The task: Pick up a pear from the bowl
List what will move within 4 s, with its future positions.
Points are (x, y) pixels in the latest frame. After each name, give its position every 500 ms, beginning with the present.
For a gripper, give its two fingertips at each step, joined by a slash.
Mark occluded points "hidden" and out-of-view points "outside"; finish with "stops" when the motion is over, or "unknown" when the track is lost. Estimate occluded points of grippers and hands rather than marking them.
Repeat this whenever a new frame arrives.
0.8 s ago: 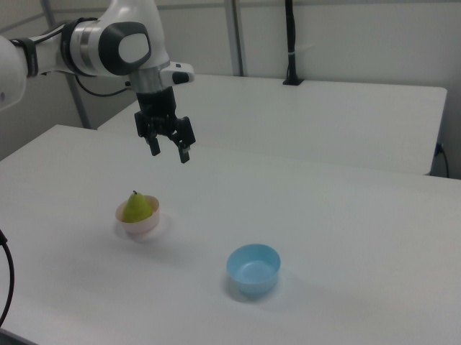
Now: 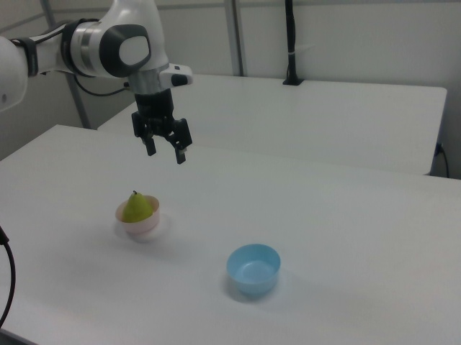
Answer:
green pear: (137, 209) (137, 209) (137, 209) (138, 204) (141, 195) (151, 193) (171, 202) (191, 211) (200, 215)
gripper: (181, 163)/(154, 155) (154, 171)/(126, 167) (148, 194)/(120, 192) (149, 207)/(124, 205) (147, 207)/(127, 206) (156, 179)/(136, 177) (188, 184)/(167, 180) (203, 209)/(183, 205) (210, 205)/(182, 200)

